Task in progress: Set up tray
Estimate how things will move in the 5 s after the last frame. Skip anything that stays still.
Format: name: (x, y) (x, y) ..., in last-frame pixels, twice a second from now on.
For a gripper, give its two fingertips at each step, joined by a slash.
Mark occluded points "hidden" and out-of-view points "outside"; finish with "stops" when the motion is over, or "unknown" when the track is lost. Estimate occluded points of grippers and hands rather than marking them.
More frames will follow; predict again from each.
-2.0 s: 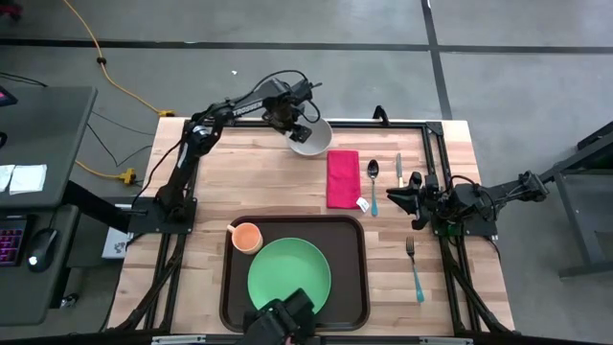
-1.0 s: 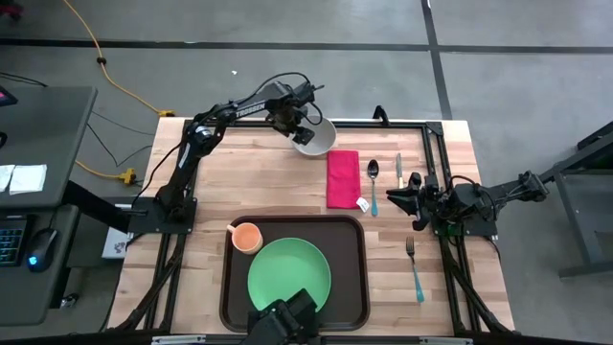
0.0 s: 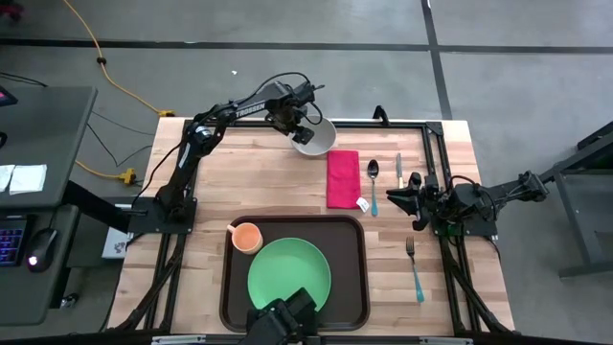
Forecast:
grey bowl: (313, 135) (313, 135) (313, 135) (314, 140) (313, 146) (311, 147) (313, 151) (313, 148) (312, 143) (313, 148) (311, 155)
robot's left gripper: (286, 135)/(297, 142) (286, 134)/(297, 142) (283, 136)/(294, 143) (289, 136)/(293, 138) (292, 136)/(293, 136) (293, 136)/(293, 136) (295, 139)/(295, 139) (296, 135)/(297, 135) (294, 126)/(294, 126) (295, 133)/(296, 133) (295, 137)/(295, 137)

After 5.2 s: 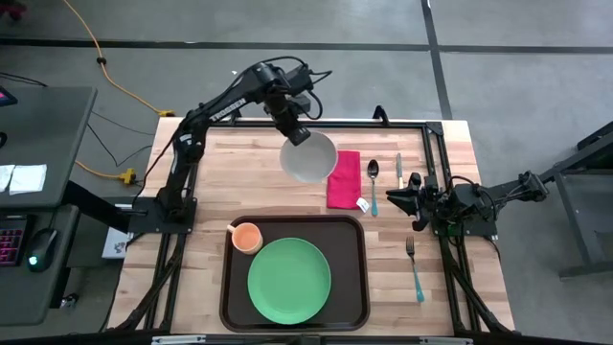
grey bowl: (308, 157) (311, 180) (312, 200) (312, 210) (311, 223) (308, 241) (305, 254) (297, 264) (296, 266) (296, 270) (295, 276)
robot's left gripper: (293, 138)/(294, 138) (299, 157)/(299, 157) (303, 177)/(303, 178) (303, 181)/(303, 181) (303, 195)/(303, 195) (302, 211)/(302, 211) (299, 224)/(299, 224) (289, 233)/(289, 233) (291, 233)/(291, 233) (292, 236)/(292, 237) (293, 243)/(293, 243)

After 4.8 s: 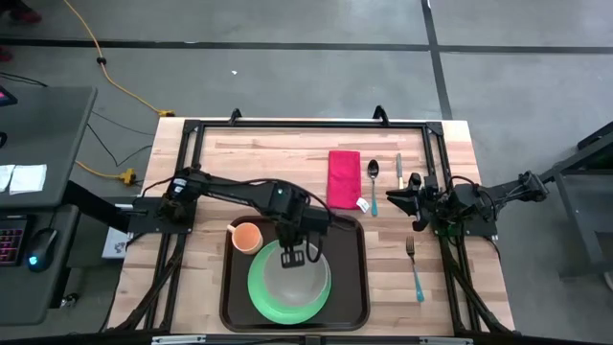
robot's left gripper: (293, 243)/(293, 243) (294, 246)/(294, 246) (292, 244)/(292, 244) (296, 241)/(296, 241) (297, 250)/(297, 251) (294, 252)/(294, 252) stops

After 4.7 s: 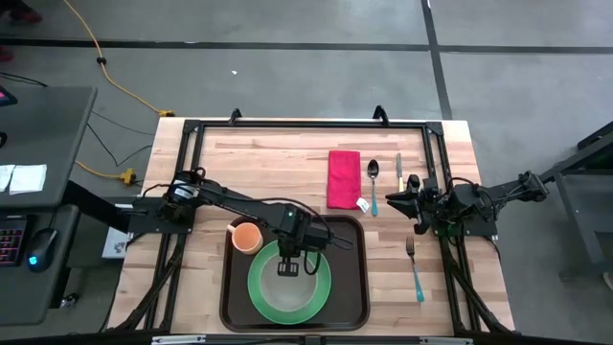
robot's left gripper: (292, 252)/(292, 253) (292, 250)/(292, 253) (292, 250)/(292, 253) (291, 250)/(290, 253) (291, 250)/(291, 252) (291, 250)/(291, 253) (291, 248)/(290, 255) (291, 245)/(290, 253) (296, 235)/(295, 243) (292, 210)/(291, 220) (275, 193)/(275, 203)

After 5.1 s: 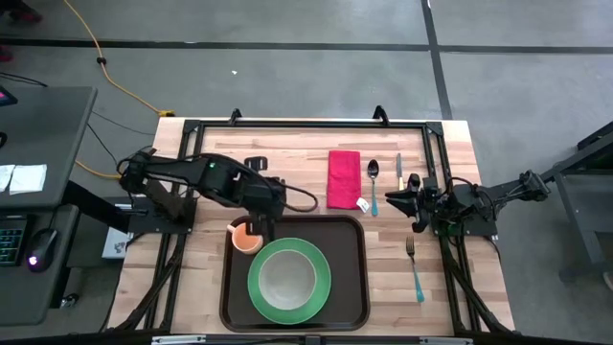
robot's left gripper: (272, 191)/(272, 201) (264, 178)/(265, 188) (255, 168)/(256, 178) (244, 160)/(245, 170) (229, 163)/(230, 173) (229, 170)/(230, 180) (231, 174)/(232, 183) (233, 181)/(234, 189) (231, 183)/(232, 191) stops
robot's right gripper: (386, 200)/(386, 196) (387, 199)/(386, 196) (386, 200)/(386, 197) (386, 200)/(385, 197) (388, 191)/(388, 188) (388, 187)/(388, 184) (380, 181)/(382, 179) (354, 182)/(356, 179) (341, 180)/(343, 178) (337, 166)/(339, 164) (340, 162)/(342, 161)

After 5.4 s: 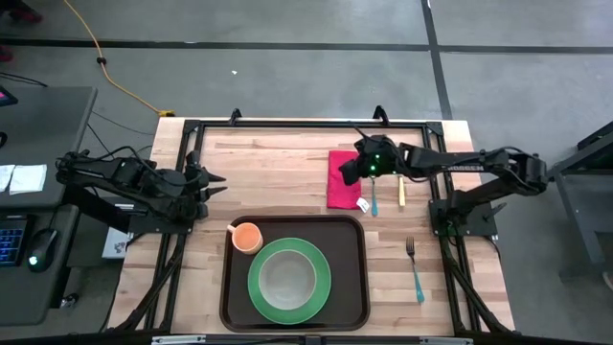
robot's right gripper: (338, 168)/(340, 167) (326, 160)/(329, 159) (322, 160)/(326, 159) (324, 159)/(328, 157) (331, 162)/(335, 160) (328, 173)/(332, 171) (325, 175)/(328, 174) (327, 175)/(330, 174) (325, 179)/(329, 178) (326, 180)/(329, 179) (328, 185)/(330, 184)

